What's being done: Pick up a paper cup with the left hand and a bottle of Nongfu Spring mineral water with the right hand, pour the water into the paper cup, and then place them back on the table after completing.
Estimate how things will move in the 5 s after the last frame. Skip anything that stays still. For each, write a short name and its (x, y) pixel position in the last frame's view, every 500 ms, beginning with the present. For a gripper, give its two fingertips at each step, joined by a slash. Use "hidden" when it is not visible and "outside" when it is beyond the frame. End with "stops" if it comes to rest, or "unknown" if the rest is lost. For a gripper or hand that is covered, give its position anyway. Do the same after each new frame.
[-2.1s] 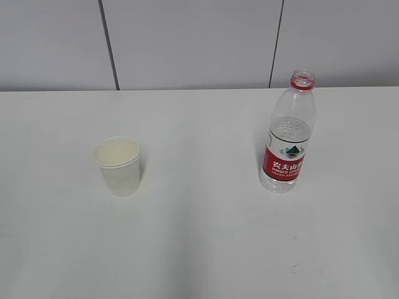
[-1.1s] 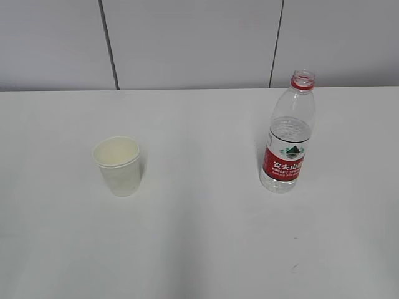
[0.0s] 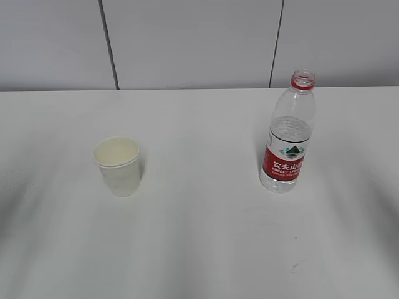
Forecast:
robot's left gripper: outside (7, 159)/(23, 163) (26, 168)/(44, 173) (61, 188)/(94, 201) (96, 180)/(124, 192) (112, 165)/(140, 174) (116, 169)/(135, 175) (120, 170)/(136, 175) stops
robot's right gripper: outside outside outside outside outside outside outside outside (350, 118)/(389, 105) (310, 146)/(342, 136) (290, 153)/(318, 146)

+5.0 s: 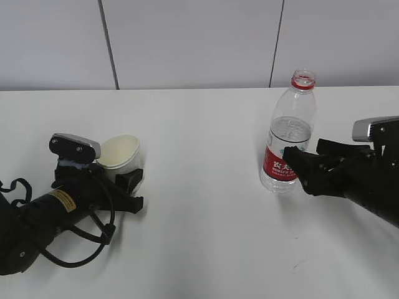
white paper cup: (120, 164) (120, 164) (120, 164) (122, 164) (141, 171) (157, 181) (173, 177) (185, 175) (190, 176) (195, 178) (197, 179)
clear water bottle with red label: (289, 136) (289, 136) (288, 133) (288, 131) (287, 130) (276, 131) (269, 125) (264, 120) (262, 118) (260, 115) (259, 112)
robot's left gripper: (122, 170)/(138, 175) (122, 170)/(138, 175) (122, 169)/(138, 175) (123, 170)/(139, 176) (142, 176)/(156, 184) (162, 185)/(174, 196) (180, 186)/(191, 198) (195, 179)/(206, 192) (199, 180)/(211, 192) (201, 181)/(212, 194) (202, 183)/(213, 196)
robot's right gripper: (289, 153)/(317, 147) (280, 154)/(309, 148) (270, 146)/(298, 139) (268, 144)/(290, 138) (270, 143)/(288, 137) (262, 148)/(279, 135) (252, 138)/(266, 121) (254, 135)/(265, 115) (256, 127)/(263, 105) (257, 121)/(262, 99) (257, 113)/(260, 91)

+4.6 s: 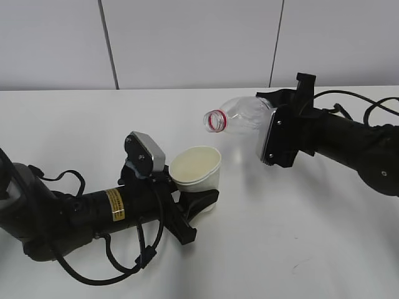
white paper cup: (196, 179) (197, 180) (197, 180) (197, 181) (197, 181) (197, 182) (197, 182) (198, 183) (197, 183) (194, 178) (189, 171)
clear water bottle with red label: (260, 115) (259, 111) (257, 108) (256, 106) (256, 105) (256, 105) (256, 105) (257, 104) (259, 105) (265, 97) (274, 89)
robot's left gripper: (202, 182)/(213, 195) (202, 183)/(213, 196) (202, 183)/(213, 196) (202, 183)/(214, 196) (202, 184)/(214, 197) (203, 184)/(214, 197) (203, 185)/(214, 198) (203, 186)/(214, 199) (202, 185)/(214, 199) (200, 183)/(212, 195) (194, 176)/(207, 187)
robot's right gripper: (257, 117)/(262, 95) (257, 113)/(260, 91) (258, 107)/(259, 85) (258, 106)/(258, 84) (258, 105)/(259, 84) (258, 105)/(259, 84) (258, 105)/(259, 83) (259, 104)/(259, 82) (258, 108)/(261, 86) (257, 106)/(268, 85) (261, 99)/(280, 86)

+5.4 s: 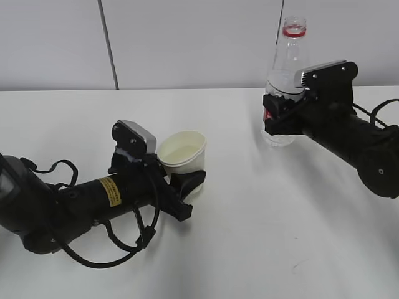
white paper cup: (183, 163) (142, 145) (105, 138) (92, 138) stops
clear water bottle with red label: (286, 86) (291, 95) (291, 95) (292, 95) (292, 95) (292, 95) (292, 95) (290, 100) (287, 112) (286, 114) (287, 118)
robot's left gripper: (187, 167)/(200, 177) (147, 149)/(160, 156) (103, 139)/(117, 144) (96, 146)/(111, 150) (95, 146)/(110, 150) (91, 142)/(112, 148) (76, 158)/(99, 163) (63, 161)/(88, 166) stops
robot's right gripper: (269, 100)/(289, 94) (273, 108)/(292, 104) (273, 108)/(293, 104) (274, 108)/(293, 104) (274, 107)/(293, 104) (274, 107)/(293, 104) (274, 107)/(293, 104) (273, 113)/(292, 109) (270, 123)/(289, 119) (269, 125)/(287, 122) (266, 129)/(293, 124)

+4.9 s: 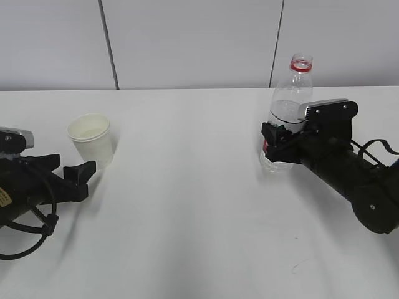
robot's left gripper: (64, 162)/(89, 166) (64, 162)/(89, 167) (64, 162)/(89, 168) (48, 148)/(75, 153) (3, 181)/(34, 182) outside outside outside outside outside outside
robot's right gripper: (267, 128)/(292, 123) (270, 135)/(300, 129) (285, 140)/(317, 133) (305, 153)/(339, 144) (333, 175)/(370, 167) (357, 197)/(398, 194) (387, 199)/outside outside outside outside outside

